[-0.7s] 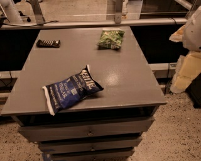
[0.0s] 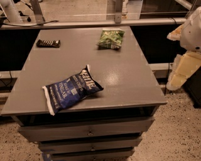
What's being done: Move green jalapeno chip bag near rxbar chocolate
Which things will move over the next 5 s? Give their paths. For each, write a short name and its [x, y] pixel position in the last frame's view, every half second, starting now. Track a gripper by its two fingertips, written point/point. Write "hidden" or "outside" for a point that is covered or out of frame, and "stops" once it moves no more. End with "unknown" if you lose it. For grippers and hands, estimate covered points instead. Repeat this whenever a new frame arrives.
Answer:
green jalapeno chip bag: [111, 39] [111, 39] [111, 39] [111, 39] [111, 39] [111, 39] [111, 39] [111, 39] [111, 39] [107, 38] [99, 37]
robot gripper: [170, 87]/[168, 37] [158, 73]/[163, 30] [147, 59]/[157, 22] [140, 48]/[154, 19] [131, 46]/[146, 20] [121, 47]/[136, 24] [110, 49]/[126, 29] [109, 50]/[123, 33] [110, 48]/[119, 37] [108, 46]/[113, 39] [100, 42]/[105, 35]

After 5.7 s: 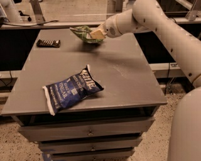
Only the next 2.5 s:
green jalapeno chip bag: [88, 34] [74, 37] [65, 42] [63, 46] [66, 47] [67, 47]
robot gripper: [89, 36]/[94, 31] [76, 38]/[80, 33] [68, 43]/[71, 37] [65, 49]/[68, 42] [69, 53]/[74, 42] [73, 61]/[76, 39]

